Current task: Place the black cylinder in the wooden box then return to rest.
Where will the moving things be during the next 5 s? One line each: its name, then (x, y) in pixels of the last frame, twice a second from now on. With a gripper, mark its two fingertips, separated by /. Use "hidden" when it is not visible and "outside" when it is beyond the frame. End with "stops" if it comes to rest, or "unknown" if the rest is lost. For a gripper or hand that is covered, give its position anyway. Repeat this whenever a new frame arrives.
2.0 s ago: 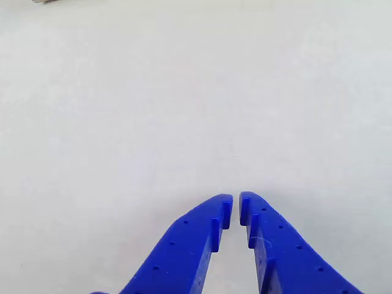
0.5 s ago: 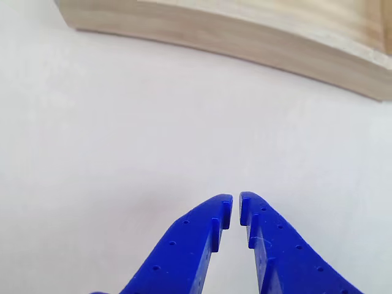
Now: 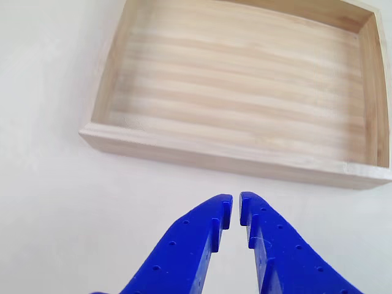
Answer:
black cylinder: hidden (208, 9) (169, 71) (168, 123) (168, 136) (167, 148) (164, 168) (162, 197) (189, 213) stops
blue gripper: (228, 196)/(244, 194) (149, 189)/(244, 194) (130, 189)/(244, 194) (127, 189)/(244, 194) (110, 190)/(244, 194) (100, 190)/(244, 194) (100, 190)/(244, 194) (100, 190)/(244, 194) (100, 190)/(244, 194) (100, 190)/(244, 194) (111, 190)/(245, 194)

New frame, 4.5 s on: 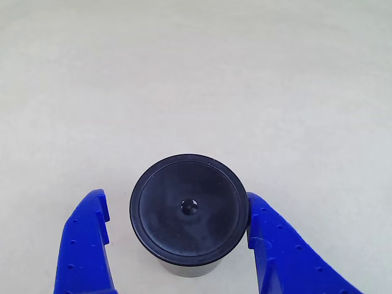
blue gripper: (100, 190)/(244, 194) (111, 190)/(245, 194) (122, 190)/(246, 194) (131, 189)/(246, 194) stops

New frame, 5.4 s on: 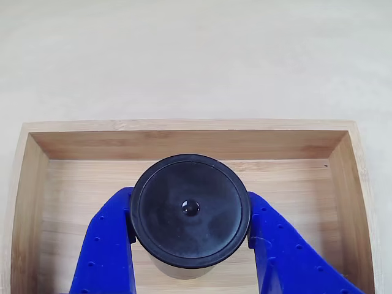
black cylinder: (190, 215) (190, 215) (190, 217) (190, 210) (187, 206) (179, 206) (190, 150) (200, 65) (195, 9) hidden hidden
blue gripper: (131, 189)/(246, 194) (131, 189)/(246, 194) (133, 189)/(246, 194) (108, 190)/(245, 194) (97, 191)/(245, 194) (107, 190)/(244, 194) (182, 193)/(244, 194) (226, 196)/(244, 194) stops

